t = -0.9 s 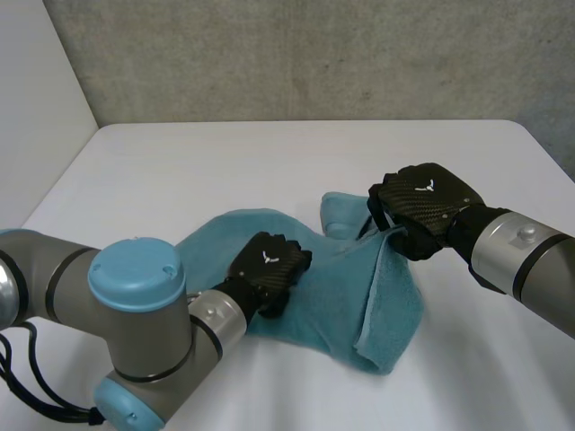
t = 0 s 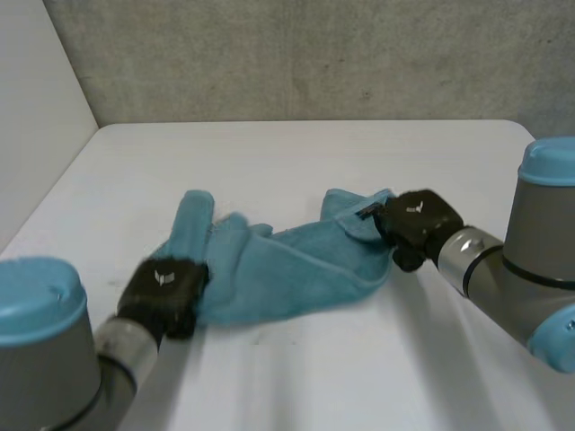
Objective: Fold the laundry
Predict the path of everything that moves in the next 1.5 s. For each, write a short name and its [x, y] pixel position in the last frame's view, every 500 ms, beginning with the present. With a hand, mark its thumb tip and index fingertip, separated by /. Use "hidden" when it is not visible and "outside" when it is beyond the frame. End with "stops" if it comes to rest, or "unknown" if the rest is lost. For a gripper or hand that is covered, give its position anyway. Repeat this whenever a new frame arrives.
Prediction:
teal towel: [267, 265] [274, 274] [270, 272] [254, 249]
left robot hand: [190, 325]/[206, 279] [224, 267]/[251, 186] [265, 286]/[306, 223] [243, 200]/[261, 164]
right robot hand: [394, 251]/[384, 235] [393, 260]/[381, 248] [393, 263]/[381, 249] [392, 214]/[372, 190]

